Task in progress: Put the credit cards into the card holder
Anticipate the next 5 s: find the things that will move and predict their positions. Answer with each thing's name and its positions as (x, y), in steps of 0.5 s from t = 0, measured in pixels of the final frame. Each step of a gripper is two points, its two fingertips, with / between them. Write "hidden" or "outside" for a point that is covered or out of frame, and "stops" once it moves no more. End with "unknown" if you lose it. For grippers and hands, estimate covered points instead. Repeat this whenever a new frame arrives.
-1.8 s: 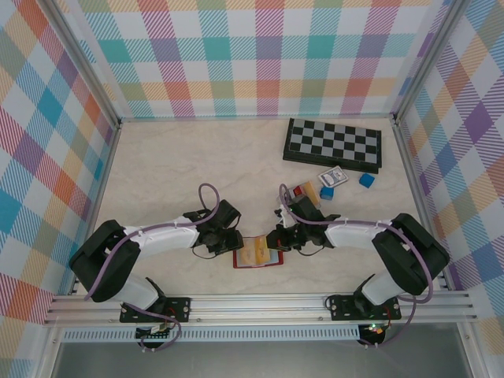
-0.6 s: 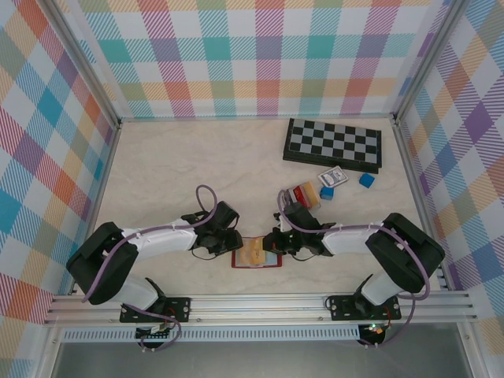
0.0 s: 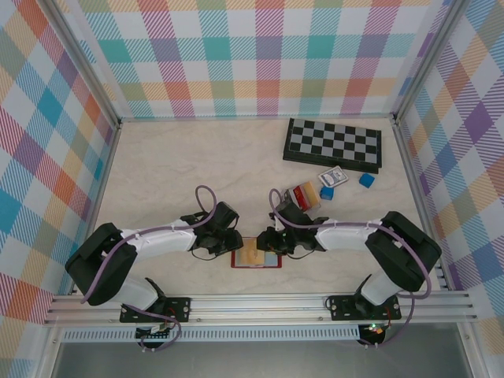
robot's left gripper: (231, 248)/(239, 245) (233, 248)/(241, 245) (235, 248)/(243, 245) (235, 248)/(243, 246) (234, 248)/(242, 245) (228, 241)/(239, 238) (247, 224)/(259, 220) (270, 206)/(282, 199) (277, 208)/(287, 201) stops
robot's right gripper: (257, 247)/(263, 249) (260, 251)/(262, 251) (255, 249)/(257, 250) (260, 253)/(262, 253) (262, 247)/(266, 247) (295, 215)/(307, 215) (305, 200)/(315, 200) (298, 195)/(306, 194) (299, 195)/(307, 193) (302, 195)/(310, 192) (305, 193)/(308, 192)

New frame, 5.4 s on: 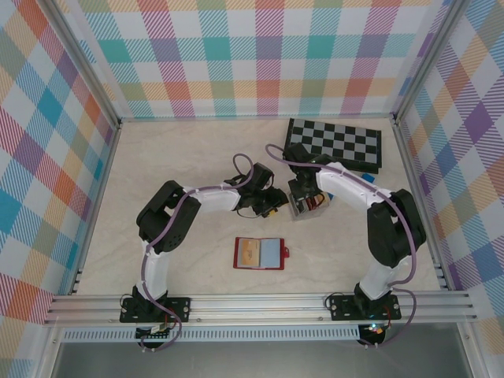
red credit card: (308, 198) (305, 190) (292, 189) (284, 192) (276, 200) (256, 239) (255, 249) (259, 251) (262, 253) (266, 254) (270, 256)
robot's left gripper: (277, 210)/(286, 204) (273, 209)/(283, 203) (267, 201)/(276, 192) (276, 191)/(278, 189) (271, 196)/(271, 196) (246, 243)/(246, 243) (250, 247)/(250, 247) (255, 251)/(255, 251) (256, 251)/(256, 251) (260, 252)/(260, 252) (265, 255)/(265, 255)
robot's right gripper: (306, 191)/(307, 191) (303, 186)/(303, 186) (297, 188)/(297, 188) (290, 186)/(290, 186) (288, 193)/(294, 198) (277, 244)/(293, 247) (283, 250)/(291, 251) (287, 252)/(290, 253) stops

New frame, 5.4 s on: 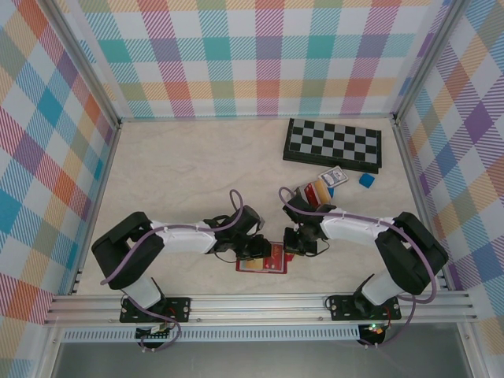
red card holder wallet: (263, 257) (261, 257) (260, 257) (263, 257) (267, 257) (272, 257) stops
robot's left gripper: (265, 256)/(270, 255) (240, 243)/(259, 240) (232, 249)/(250, 244) (240, 248)/(250, 245) (251, 243)/(257, 241) (273, 246)/(281, 244) (274, 246)/(281, 245) (273, 246)/(280, 245) (273, 246)/(280, 245) (259, 244)/(271, 243) (260, 256)/(269, 255)
robot's right gripper: (288, 252)/(289, 252) (288, 252)/(289, 252) (288, 252)/(289, 252) (288, 252)/(289, 252) (288, 252)/(289, 252) (290, 249)/(297, 251) (290, 248)/(299, 251) (289, 253)/(294, 255) (293, 255)/(294, 255) (294, 254)/(294, 254) (291, 252)/(291, 252)

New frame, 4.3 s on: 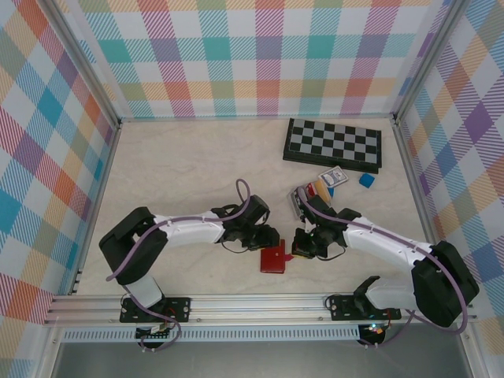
robot's left gripper: (268, 246)/(277, 245) (256, 252)/(268, 252) (264, 255)/(271, 255) (265, 254)/(272, 254) (266, 254)/(272, 254) (267, 253)/(273, 253) (267, 254)/(273, 253) (266, 253)/(273, 252) (202, 200)/(229, 195) (144, 202)/(172, 194) (153, 190)/(179, 185)
robot's right gripper: (294, 254)/(294, 254) (294, 253)/(294, 253) (285, 251)/(285, 251) (282, 252)/(282, 252) (282, 252)/(282, 252) (284, 252)/(284, 252) (281, 252)/(281, 252) (280, 252)/(283, 252) (346, 197)/(373, 206) (342, 192)/(366, 196) (338, 180)/(364, 183)

